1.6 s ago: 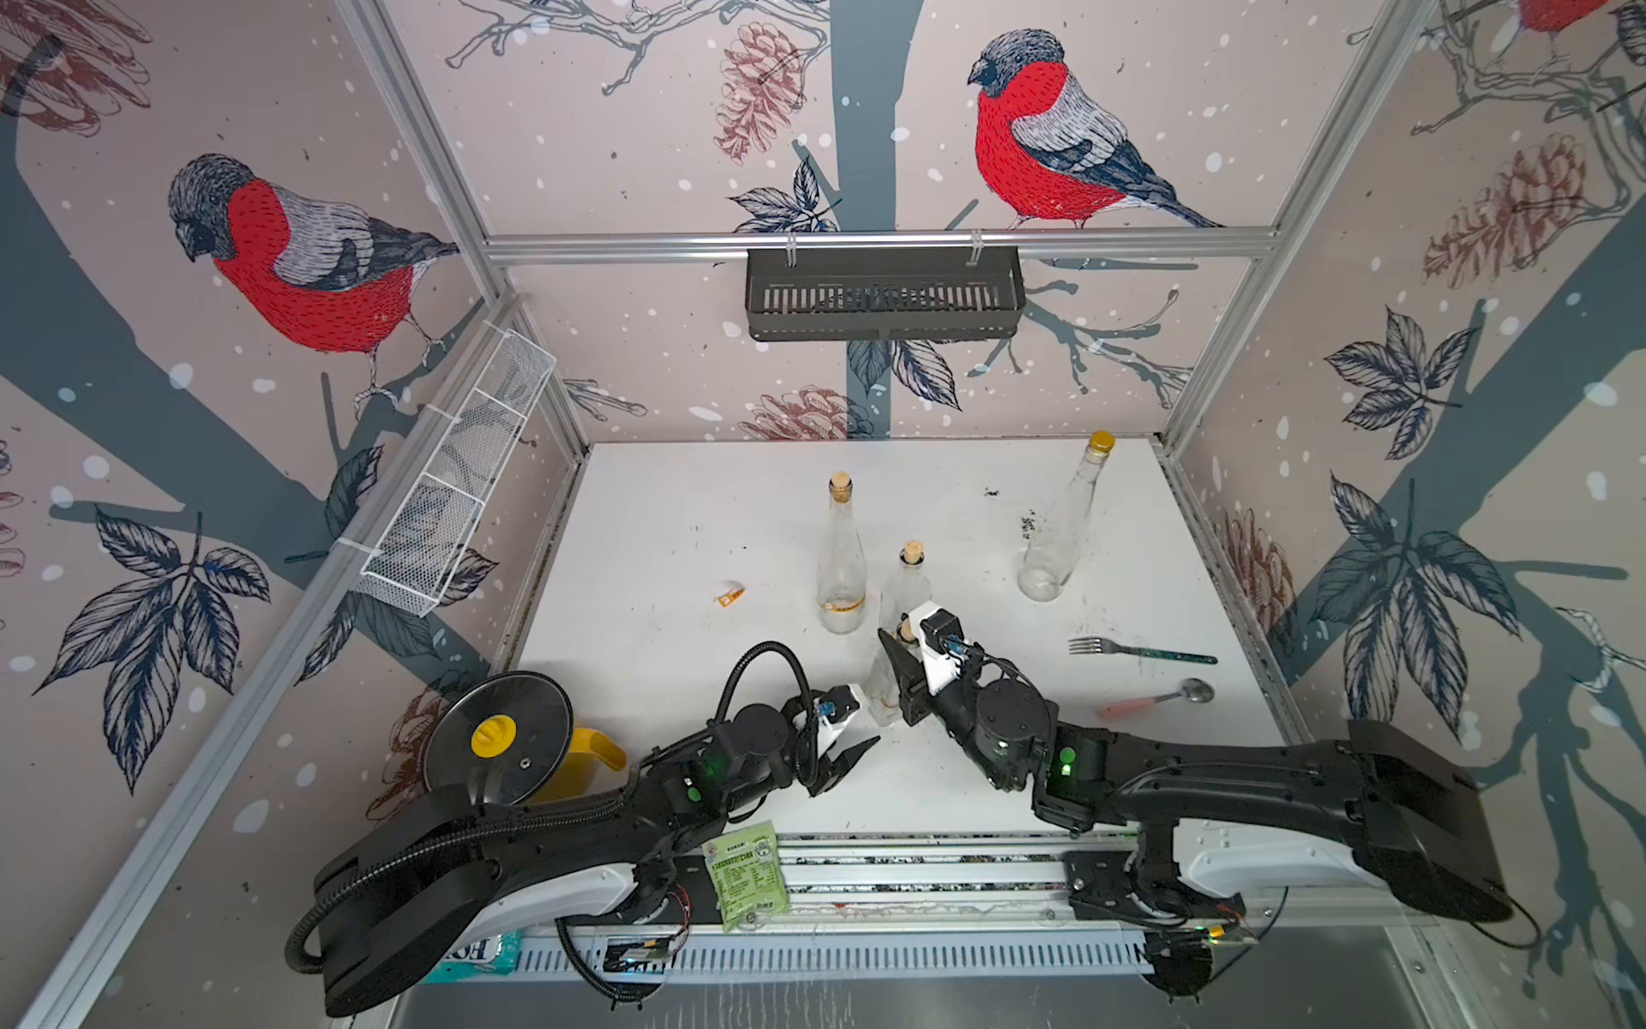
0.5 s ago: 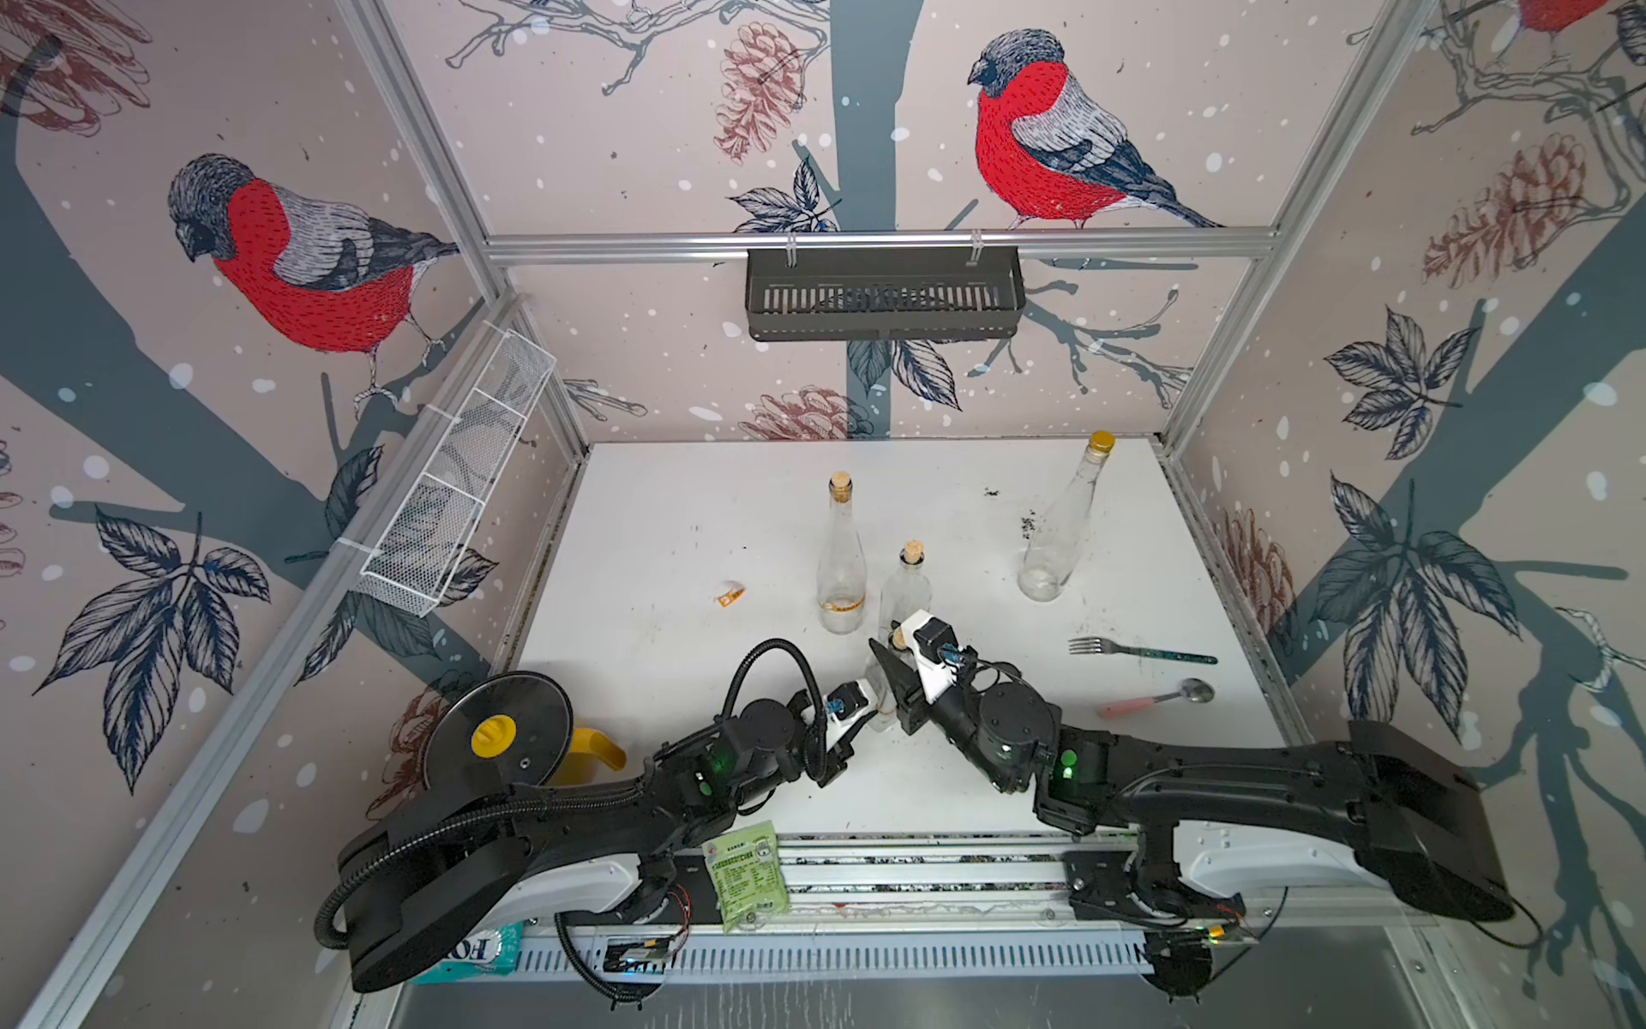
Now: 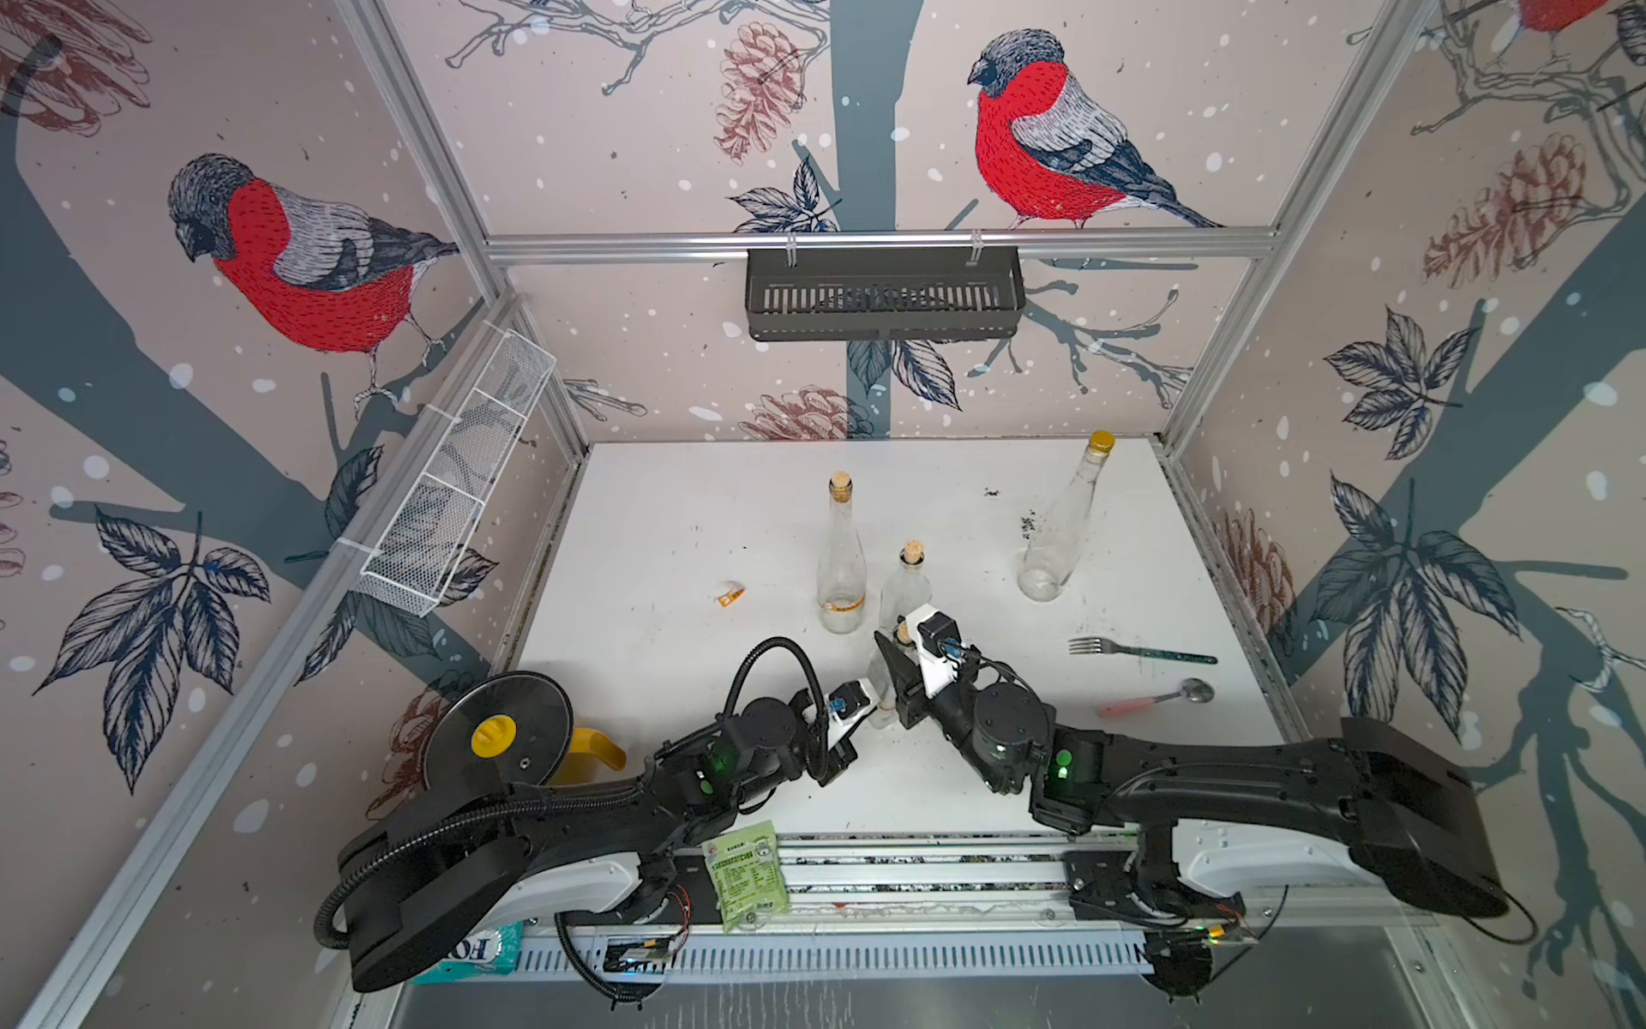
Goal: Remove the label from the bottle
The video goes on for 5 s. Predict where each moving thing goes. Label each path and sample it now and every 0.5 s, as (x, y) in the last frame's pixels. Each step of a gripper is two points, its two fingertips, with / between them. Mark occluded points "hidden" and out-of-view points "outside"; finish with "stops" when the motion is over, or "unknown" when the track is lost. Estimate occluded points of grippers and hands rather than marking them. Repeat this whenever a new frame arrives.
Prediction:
small corked glass bottle: (887, 682) (888, 679) (889, 676) (887, 674) (880, 674) (879, 673) (887, 671) (896, 668) (903, 664) (910, 660) (915, 657)
robot's right gripper: (877, 632)/(897, 619) (884, 629)/(905, 618) (882, 622)/(934, 591) (888, 645)/(918, 585) (863, 656)/(879, 599) (859, 644)/(865, 615) (869, 637)/(876, 616) (883, 625)/(897, 607) (896, 620)/(914, 606) (910, 609)/(930, 598) (916, 605)/(938, 595)

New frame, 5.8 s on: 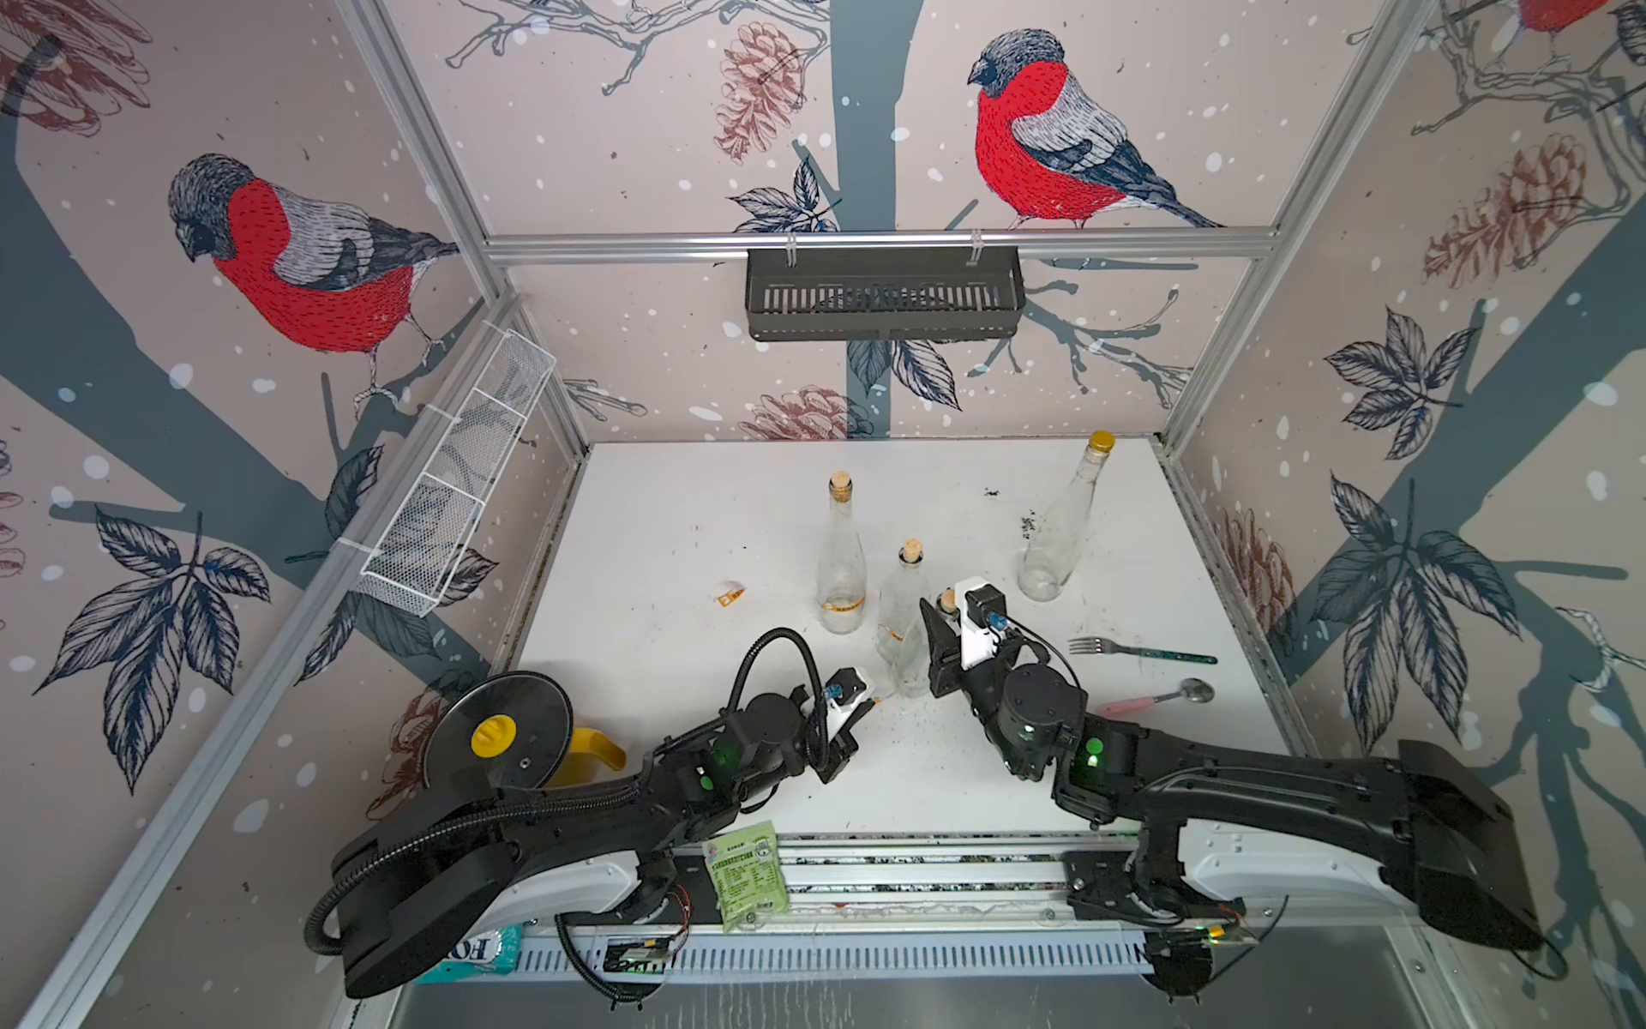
small corked glass bottle: (921, 653) (931, 648) (987, 616) (1081, 588) (1126, 575) (1129, 561) (1116, 552) stops
orange label strip: (877, 697) (884, 692) (860, 671) (790, 637) (755, 615) (754, 602) hidden hidden hidden hidden hidden
robot's left gripper: (870, 701)/(871, 703) (870, 698)/(871, 700) (862, 671)/(864, 672) (761, 655)/(763, 655) (739, 631)/(741, 630) (734, 624)/(735, 623) (723, 620)/(742, 612) (719, 620)/(739, 612) (727, 634)/(742, 630) (716, 633)/(737, 629) (715, 623)/(747, 618)
robot's right gripper: (923, 599)/(946, 591) (927, 600)/(949, 593) (993, 562)/(1017, 558) (1088, 528)/(1114, 529) (1184, 512)/(1209, 521) (1157, 502)/(1180, 508) (1142, 493)/(1165, 497) (1142, 491)/(1164, 496) (1139, 492)/(1161, 496) (1127, 479)/(1175, 487) (1121, 469)/(1187, 475)

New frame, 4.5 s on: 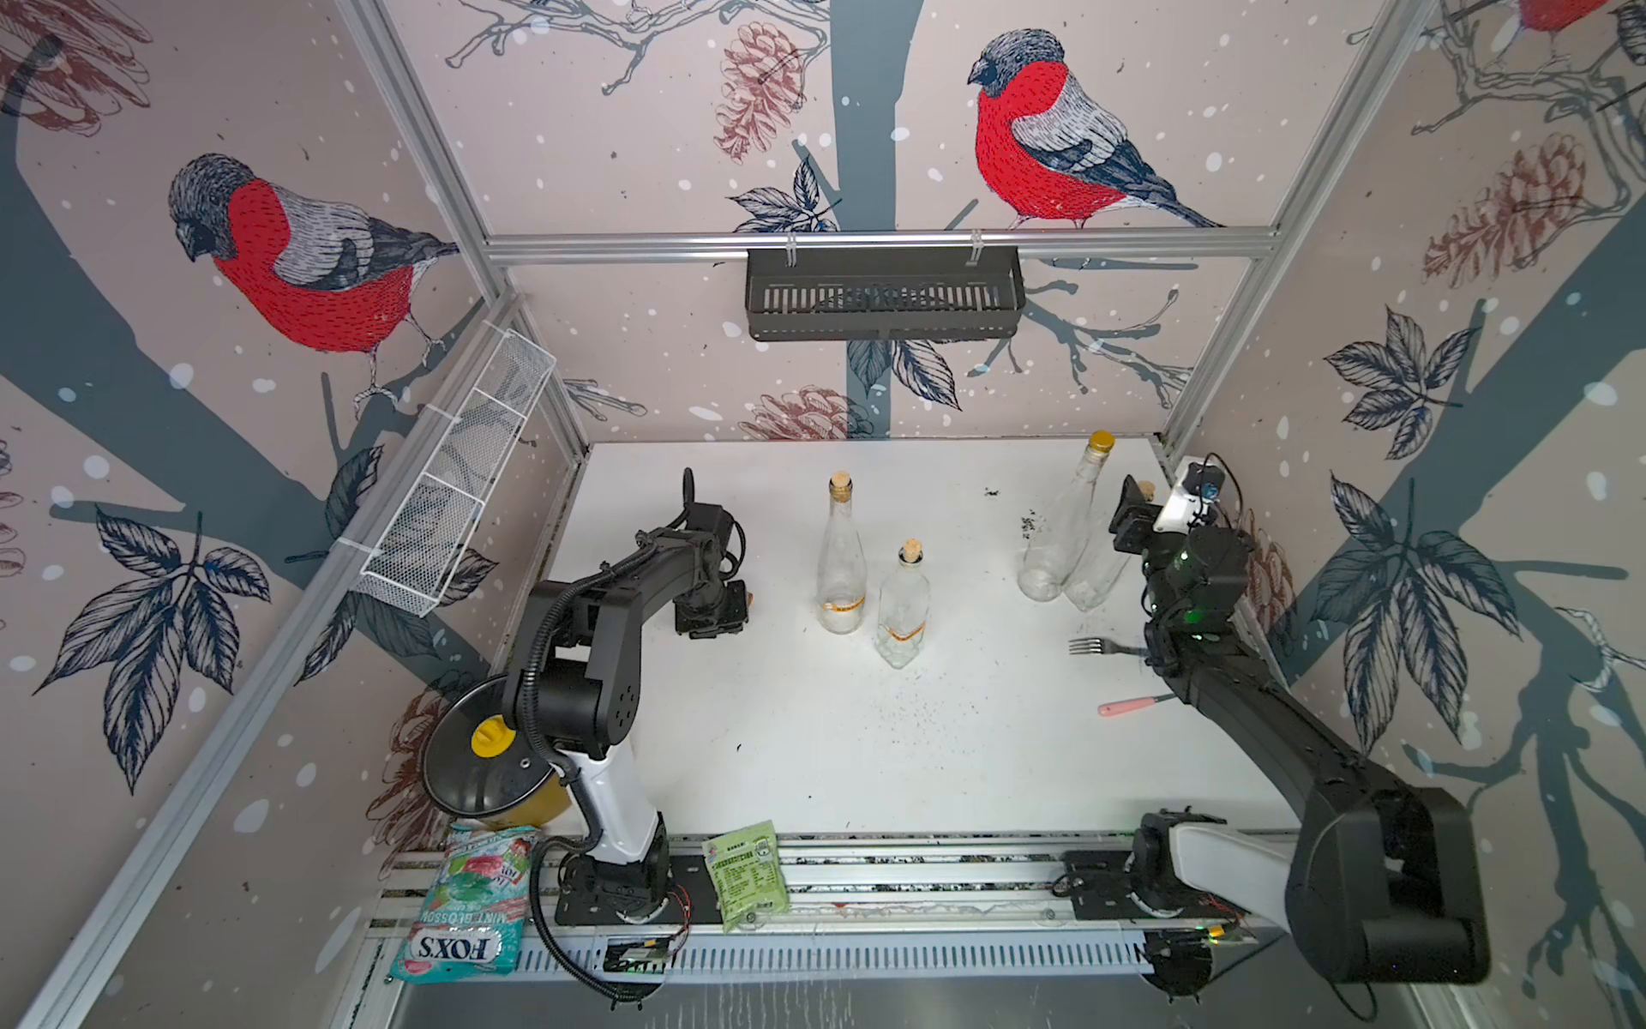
small corked glass bottle: (903, 610) (903, 610) (903, 610) (903, 610) (903, 610) (903, 610) (904, 610) (902, 613) (906, 641) (904, 664) (895, 671)
orange label strip: (903, 635) (903, 635) (903, 635) (903, 635) (903, 635) (903, 635) (904, 634) (902, 637) (906, 667) (904, 691) (894, 699)
robot's left gripper: (716, 633)/(737, 629) (715, 623)/(747, 618) (703, 597)/(763, 589) (695, 573)/(753, 566) (743, 584)/(795, 595) (748, 578)/(799, 593) (794, 594)/(843, 624) (819, 613)/(867, 656) (846, 653)/(885, 713) (858, 695)/(883, 763) (849, 683)/(876, 731)
robot's right gripper: (1127, 479)/(1175, 487) (1121, 469)/(1187, 475) (1076, 467)/(1159, 462) (941, 555)/(1003, 517) (885, 596)/(940, 555) (875, 567)/(934, 540) (893, 560)/(929, 547) (902, 549)/(922, 540) (902, 580)/(917, 565) (902, 630)/(913, 610) (892, 622)/(907, 607)

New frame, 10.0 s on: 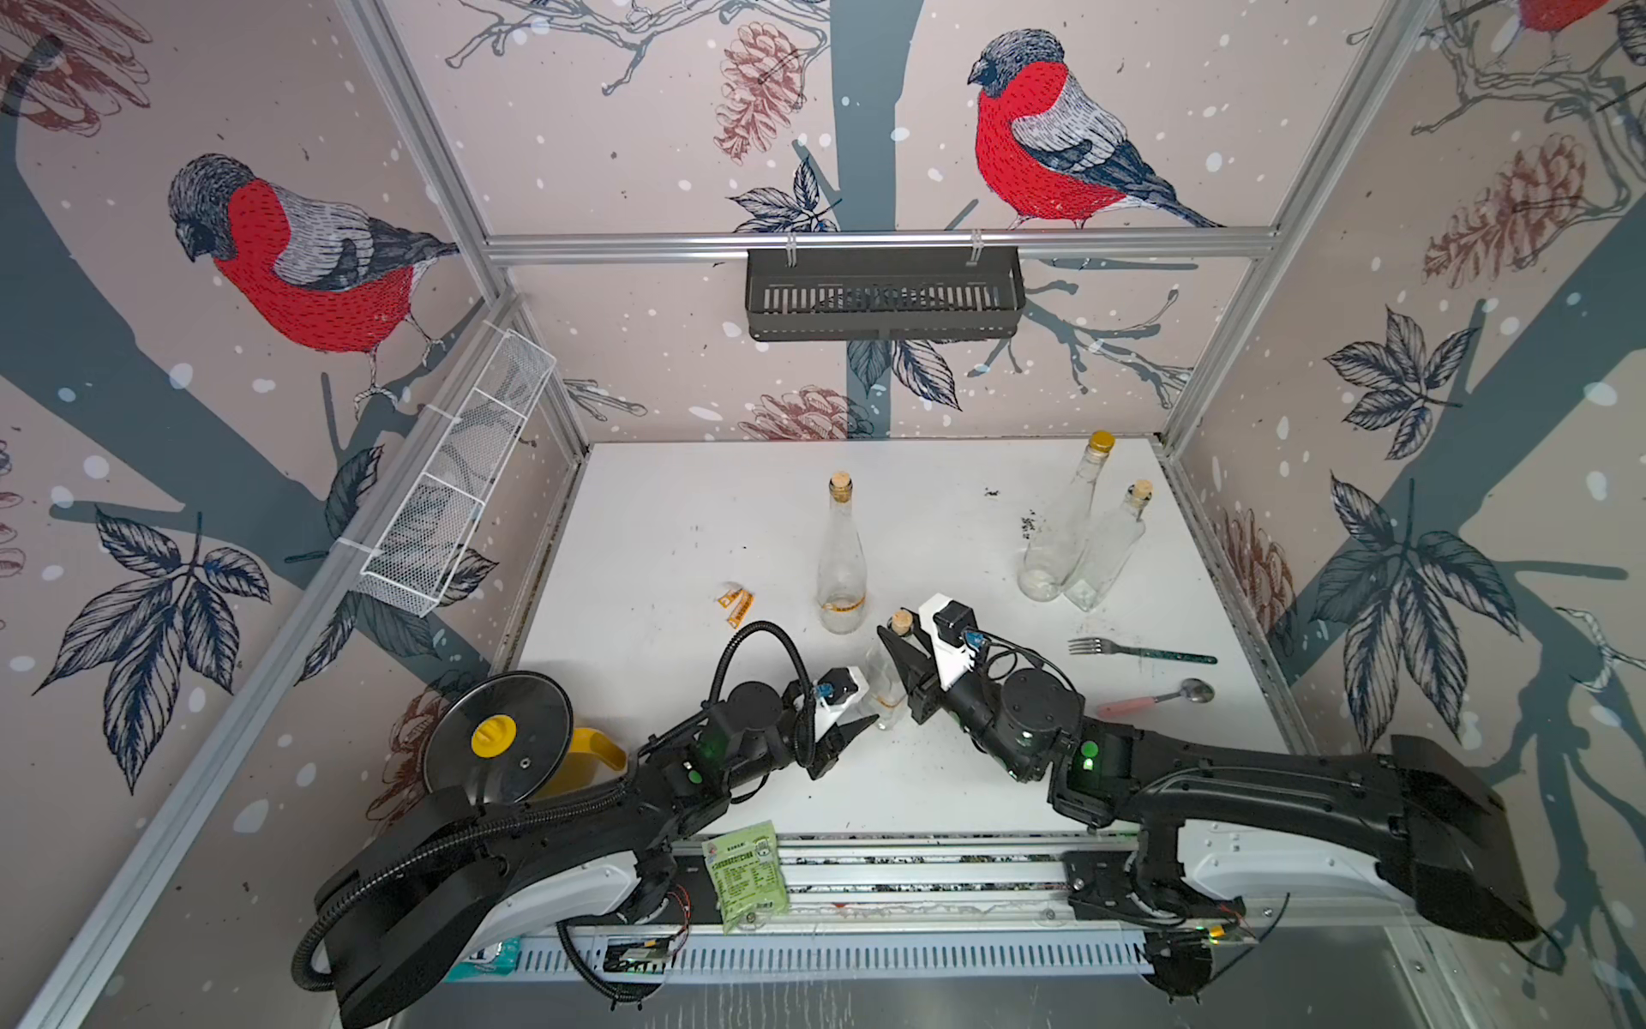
robot's right gripper: (880, 627)/(898, 613) (876, 630)/(894, 615) (875, 630)/(893, 615) (873, 630)/(891, 615) (875, 630)/(893, 616) (879, 630)/(898, 616) (887, 627)/(908, 616) (888, 629)/(909, 618) (891, 632)/(916, 619) (875, 641)/(937, 603) (880, 655)/(926, 591)

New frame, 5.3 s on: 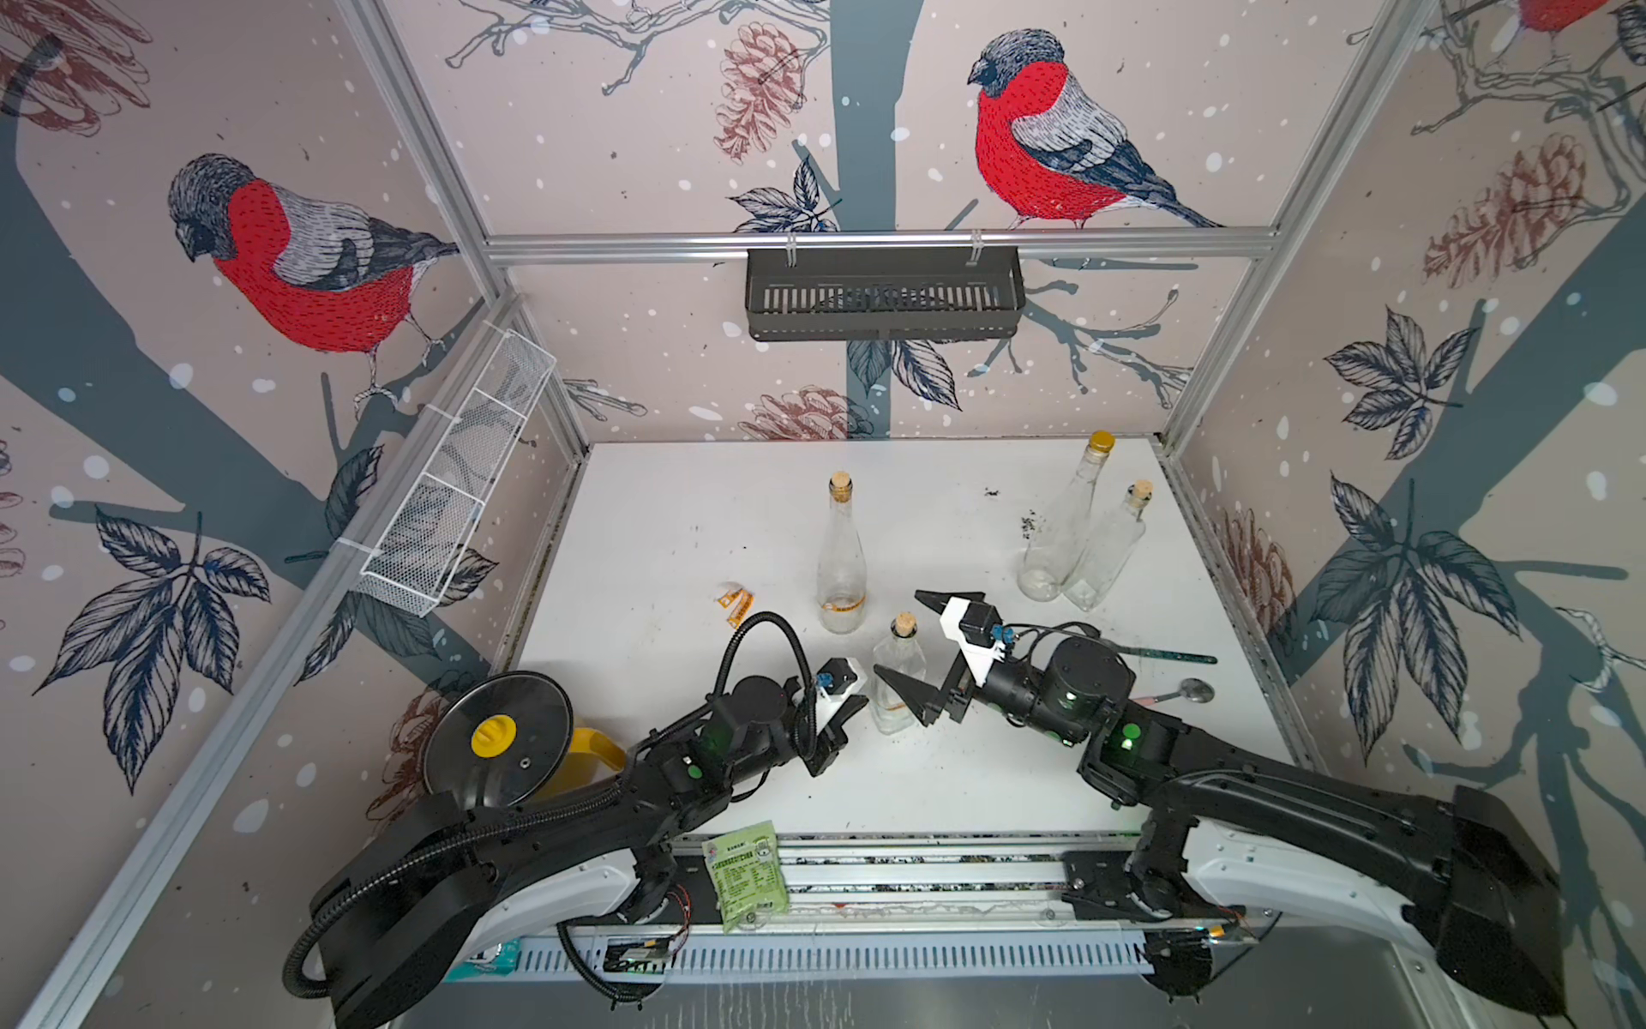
small corked glass bottle: (898, 679) (893, 677) (892, 677) (888, 671) (893, 665) (901, 661) (906, 663) (909, 661) (921, 657) (932, 654) (941, 651)
orange label strip: (892, 707) (888, 703) (887, 702) (885, 696) (889, 690) (895, 685) (898, 687) (902, 686) (912, 682) (922, 678) (931, 674)
robot's left gripper: (865, 699)/(866, 701) (858, 695)/(859, 697) (856, 692)/(857, 694) (856, 692)/(857, 694) (856, 695)/(857, 697) (861, 705)/(863, 707) (865, 712)/(866, 714) (869, 719)/(870, 722) (871, 720)/(872, 723) (875, 724)/(876, 726) (872, 705)/(886, 734)
robot's right gripper: (876, 664)/(915, 595) (875, 648)/(899, 597) (868, 640)/(878, 611) (869, 626)/(878, 608) (876, 608)/(890, 593) (893, 599)/(910, 588) (899, 599)/(917, 590) (905, 597)/(924, 589) (913, 592)/(933, 586) (927, 585)/(947, 581) (939, 576)/(959, 573)

